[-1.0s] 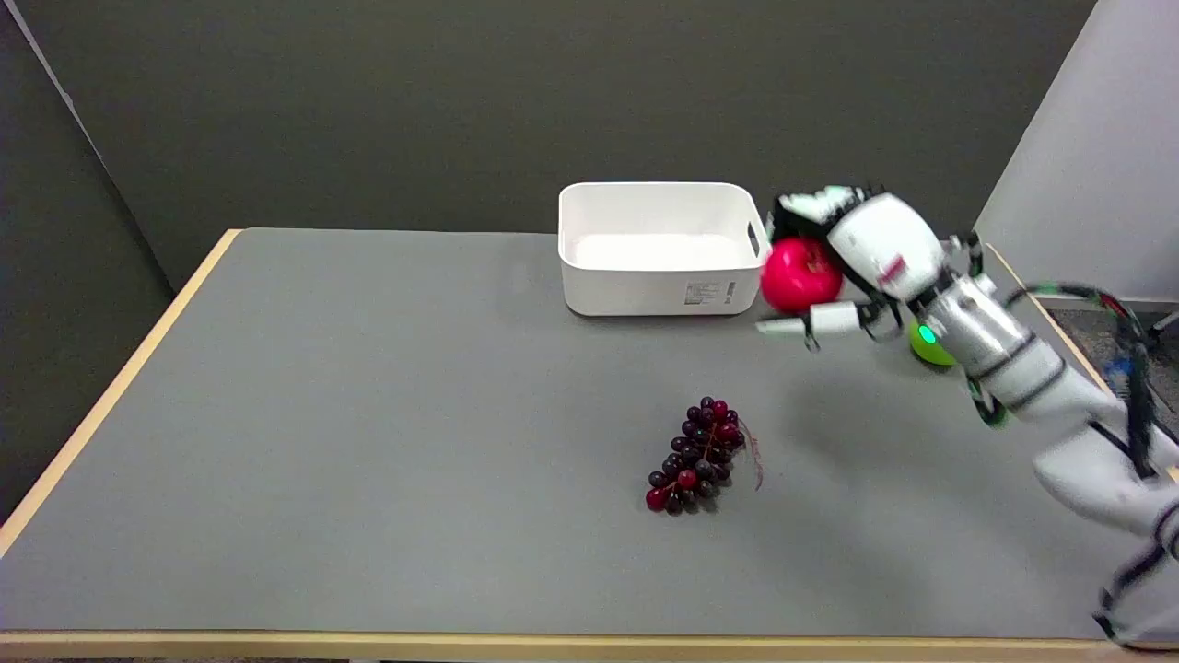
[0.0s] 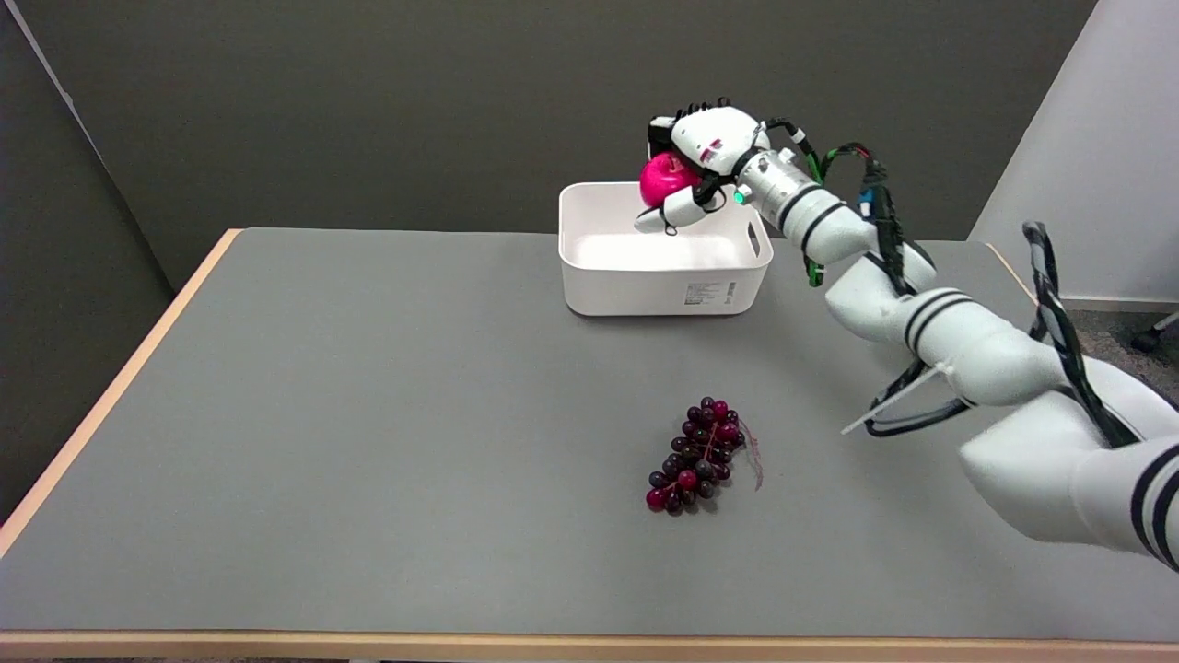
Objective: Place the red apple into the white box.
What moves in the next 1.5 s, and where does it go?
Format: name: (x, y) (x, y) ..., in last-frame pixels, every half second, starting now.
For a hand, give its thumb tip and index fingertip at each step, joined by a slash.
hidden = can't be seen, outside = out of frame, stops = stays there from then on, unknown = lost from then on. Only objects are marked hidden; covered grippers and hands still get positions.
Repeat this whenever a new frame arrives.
red apple: (670, 182) (670, 215) (718, 241) (718, 241)
white five-fingered robot hand: (637, 225)/(652, 155) (632, 182)/(634, 118) (628, 155)/(639, 90) (696, 134)/(685, 72)

